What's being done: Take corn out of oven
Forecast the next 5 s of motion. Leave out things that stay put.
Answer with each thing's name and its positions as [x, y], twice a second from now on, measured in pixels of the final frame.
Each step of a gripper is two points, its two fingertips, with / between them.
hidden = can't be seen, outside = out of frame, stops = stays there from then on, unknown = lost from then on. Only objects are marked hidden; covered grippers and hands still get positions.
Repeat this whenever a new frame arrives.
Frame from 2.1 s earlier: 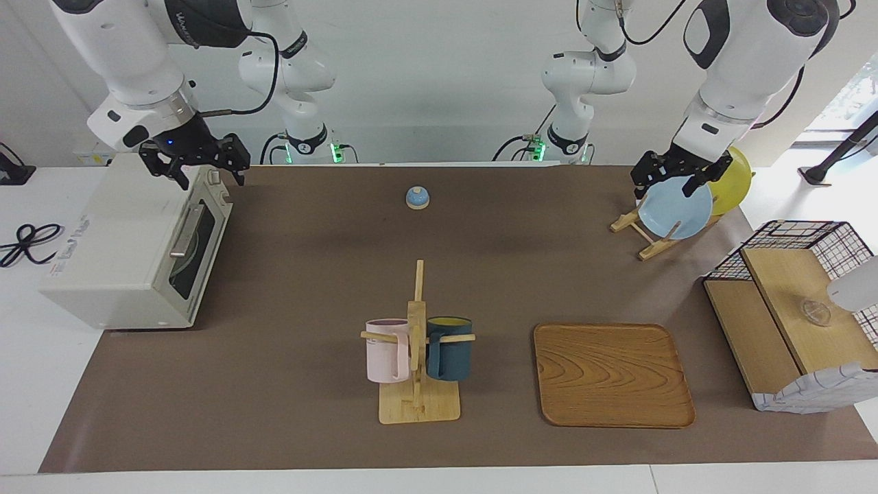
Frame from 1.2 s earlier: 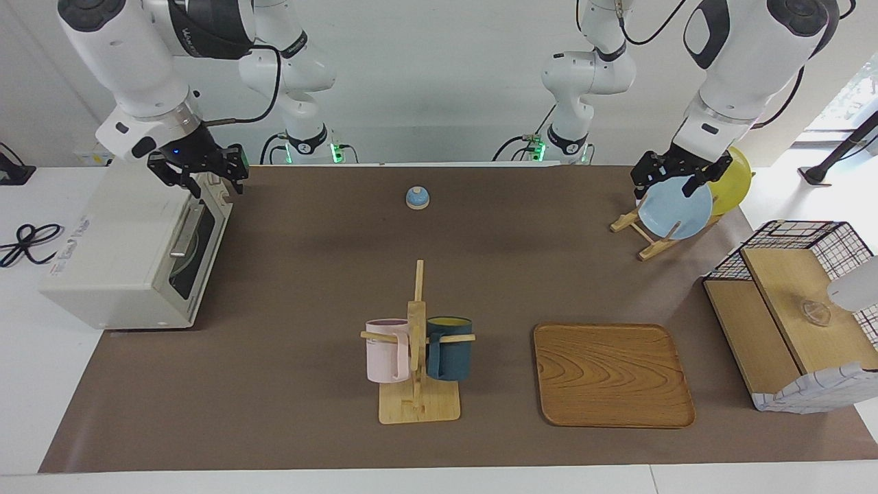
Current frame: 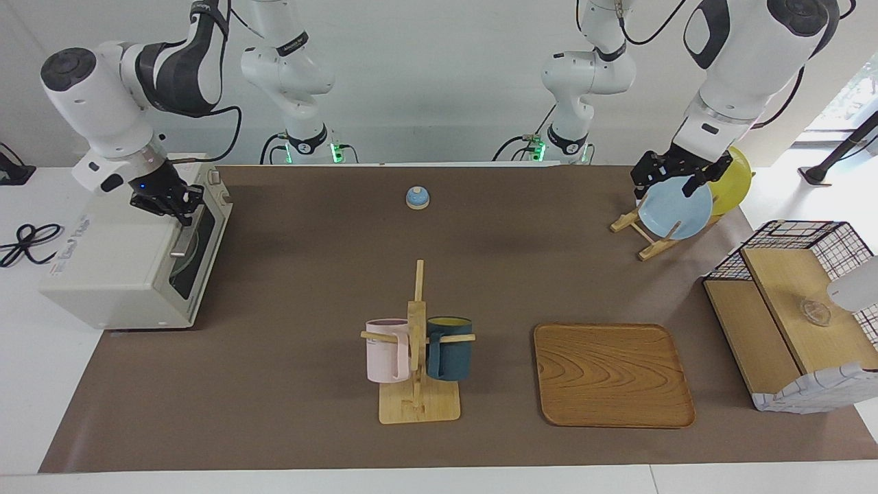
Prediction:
oven door with glass window: [195, 251] [195, 251] [195, 251] [196, 251] [203, 249] [219, 251] [234, 260] [240, 268] stops
robot's right gripper: [187, 223]/[188, 223] [186, 224]/[186, 224] [187, 224]/[188, 224] [191, 225]/[191, 225] [207, 228]/[207, 228] [238, 240]/[239, 240] [267, 261]/[267, 261] [278, 273]/[278, 273] [280, 276]/[280, 276] stops

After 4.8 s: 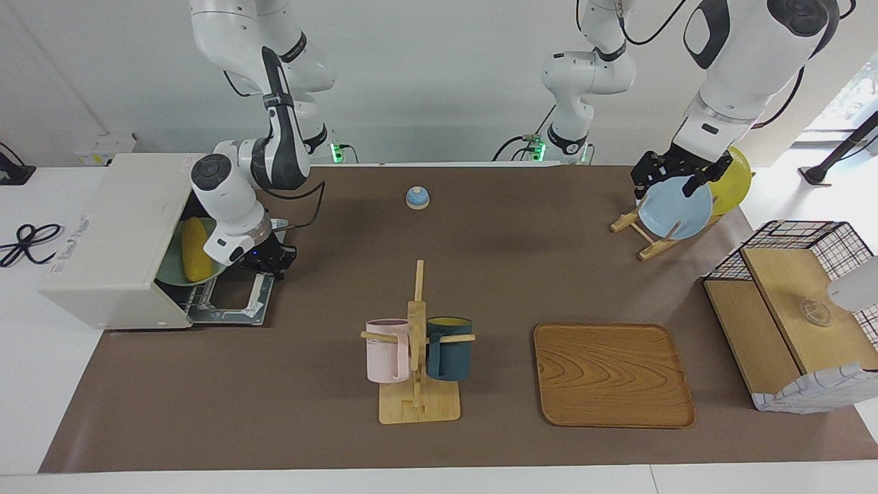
pale green plate: [192, 254] [192, 254] [192, 254] [192, 254] [192, 254] [193, 254] [202, 256] [233, 261] [287, 259] [377, 252] [427, 260]
yellow corn cob: [193, 251] [193, 251] [193, 251] [193, 251] [193, 251] [194, 252] [202, 255] [226, 260] [276, 258] [366, 253] [417, 260]
robot's right gripper: [280, 278]/[280, 278] [281, 277]/[282, 277] [253, 260]/[267, 258] [238, 247]/[253, 245] [228, 251]/[243, 250] [231, 251]/[242, 250] [235, 252]/[240, 252] [245, 252]/[247, 252] [322, 240]/[323, 240] [420, 238]/[420, 237] [463, 257]/[464, 257]

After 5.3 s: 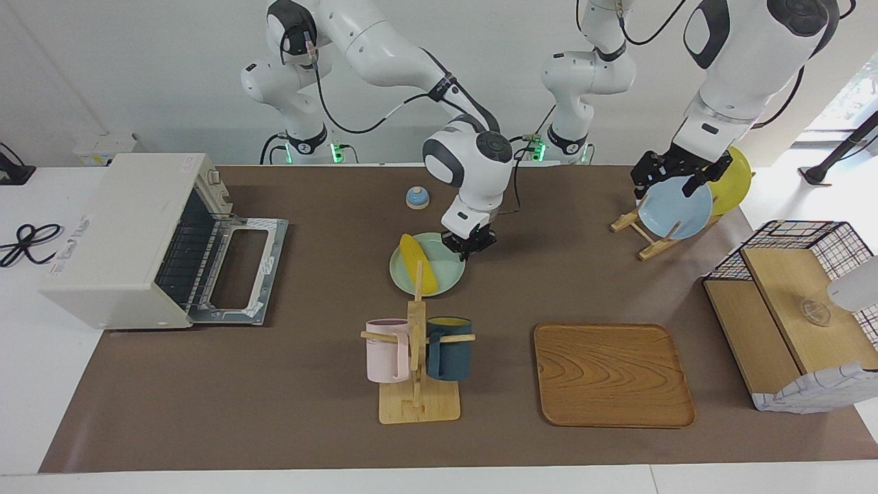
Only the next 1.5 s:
robot's left gripper: [642, 196]/[686, 193] [642, 196]/[686, 192] [609, 189]/[654, 189] [510, 197]/[552, 199]
robot's right gripper: [462, 260]/[464, 260] [454, 257]/[463, 257] [371, 252]/[371, 252] [304, 271]/[304, 271]

